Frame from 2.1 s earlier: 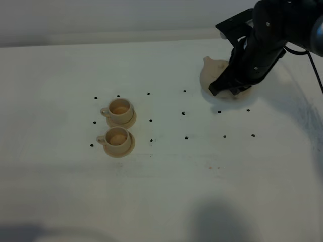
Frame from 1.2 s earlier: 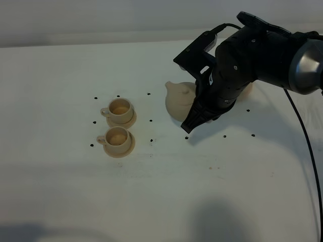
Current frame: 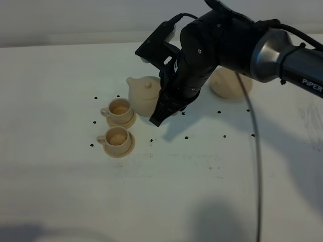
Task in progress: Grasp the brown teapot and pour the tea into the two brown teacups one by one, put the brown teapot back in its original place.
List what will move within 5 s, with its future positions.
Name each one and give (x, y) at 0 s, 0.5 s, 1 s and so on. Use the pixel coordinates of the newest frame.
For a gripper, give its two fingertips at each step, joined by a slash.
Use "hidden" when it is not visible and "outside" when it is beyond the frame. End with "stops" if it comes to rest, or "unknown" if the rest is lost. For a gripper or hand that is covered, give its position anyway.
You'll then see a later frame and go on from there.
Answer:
brown teapot: (148, 96) (150, 95) (150, 96) (147, 104) (147, 102) (147, 101) (144, 102) (145, 96) stops
black robot gripper: (170, 110)/(173, 106) (172, 108)/(175, 104) (172, 107)/(175, 103) (169, 112)/(172, 107) (169, 109)/(171, 104) (169, 108)/(171, 104) (167, 109)/(168, 104) (167, 102)/(168, 97) (165, 102)/(166, 98) stops

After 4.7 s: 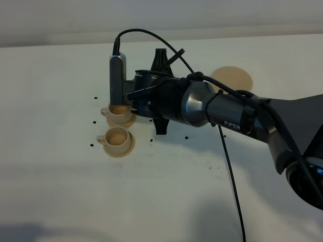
brown teapot: (144, 94) (144, 95) (144, 93) (143, 92) (143, 92) (143, 93) (142, 93) (141, 91) (139, 90) stops
black robot gripper: (165, 100)/(166, 96) (164, 100)/(164, 96) (164, 99)/(163, 94) (163, 98)/(162, 93) (163, 97)/(161, 93) (163, 98)/(161, 93) (162, 97)/(160, 93) (160, 96)/(159, 91) (159, 94)/(157, 90) stops

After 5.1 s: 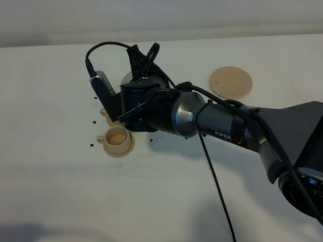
brown teapot: (139, 89) (139, 89) (139, 89) (139, 89) (140, 89) (145, 88) (150, 87) (156, 101) (144, 114) stops
black robot gripper: (158, 93)/(156, 89) (158, 93)/(156, 89) (158, 93)/(156, 89) (158, 92)/(156, 88) (159, 93)/(158, 89) (165, 92)/(164, 88) (171, 92)/(171, 87) (179, 105)/(179, 100) (166, 117)/(165, 112) (161, 117)/(160, 112) (163, 117)/(162, 113)

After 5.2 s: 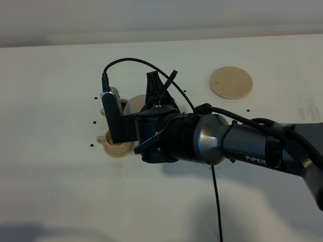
brown teapot: (143, 115) (141, 117) (140, 117) (140, 117) (139, 117) (137, 115) (136, 114) stops
black robot gripper: (163, 117)/(162, 113) (161, 118)/(160, 114) (160, 118)/(158, 113) (159, 117)/(157, 113) (158, 116)/(156, 112) (156, 115)/(154, 110) (155, 113)/(152, 109) (153, 111)/(151, 107) stops

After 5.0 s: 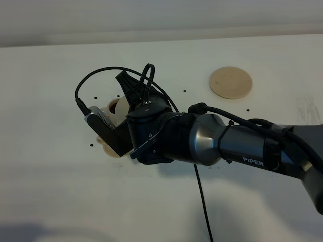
brown teapot: (135, 112) (132, 110) (130, 108) stops
black robot gripper: (152, 109)/(149, 106) (150, 107)/(147, 104) (149, 105)/(146, 102) stops

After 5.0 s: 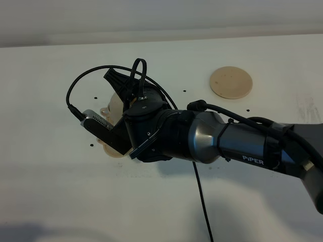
brown teapot: (129, 108) (129, 108) (128, 107) (126, 108) (132, 109) (149, 111) (151, 127) (151, 138) (162, 97) (222, 65) (233, 65)
black robot gripper: (147, 104)/(143, 101) (147, 104)/(143, 101) (146, 104)/(142, 101) (146, 106)/(143, 102) (154, 112)/(154, 108) (172, 119)/(174, 114) (174, 137)/(177, 132) (174, 149)/(178, 145) (184, 112)/(187, 108) (240, 83)/(244, 80) (247, 83)/(252, 80)

